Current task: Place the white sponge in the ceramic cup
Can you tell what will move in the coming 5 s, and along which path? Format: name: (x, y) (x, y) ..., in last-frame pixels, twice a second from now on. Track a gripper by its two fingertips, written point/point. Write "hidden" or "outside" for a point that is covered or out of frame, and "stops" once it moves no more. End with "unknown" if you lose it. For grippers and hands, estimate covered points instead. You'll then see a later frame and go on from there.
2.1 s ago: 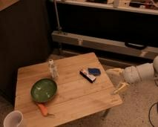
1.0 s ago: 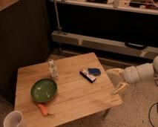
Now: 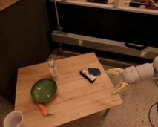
robot's right gripper: (110, 92)/(106, 72) (101, 83)/(99, 65) (95, 76)/(95, 61) (91, 74)/(88, 62) (91, 74)/(88, 63) (90, 77)/(90, 65) (91, 76)/(92, 64) (90, 75)/(91, 64) (87, 75)/(88, 64) (87, 78)/(87, 67) (88, 78)/(87, 70)

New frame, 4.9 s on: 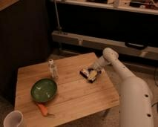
blue sponge: (94, 72) (93, 73) (96, 72) (99, 69) (98, 67) (96, 65) (94, 63) (93, 62) (93, 61) (91, 60) (72, 62)
small black and white box: (88, 76) (86, 76) (89, 76) (92, 75) stops
robot's right gripper: (87, 78)/(87, 69) (88, 76)/(88, 73) (90, 75)/(90, 74) (93, 71)/(93, 71) (92, 69)/(92, 69) (91, 68)/(91, 67) (89, 67)/(89, 66) (89, 67)/(89, 66) (89, 66)/(89, 65) (84, 63)/(84, 62) (65, 66)/(64, 65)

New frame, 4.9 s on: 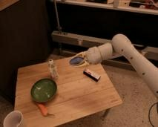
blue sponge: (77, 61) (53, 67) (34, 74) (31, 75) (16, 84) hidden hidden hidden (0, 118) hidden (0, 120)
robot's right gripper: (71, 65)/(70, 64) (47, 73)/(46, 71) (28, 82)/(26, 81) (28, 82)/(27, 80) (15, 91)/(14, 90) outside outside outside outside outside outside

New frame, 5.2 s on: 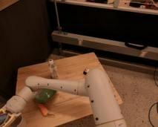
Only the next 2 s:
blue sponge: (0, 120) (4, 120) (3, 121) (2, 122) (1, 123)

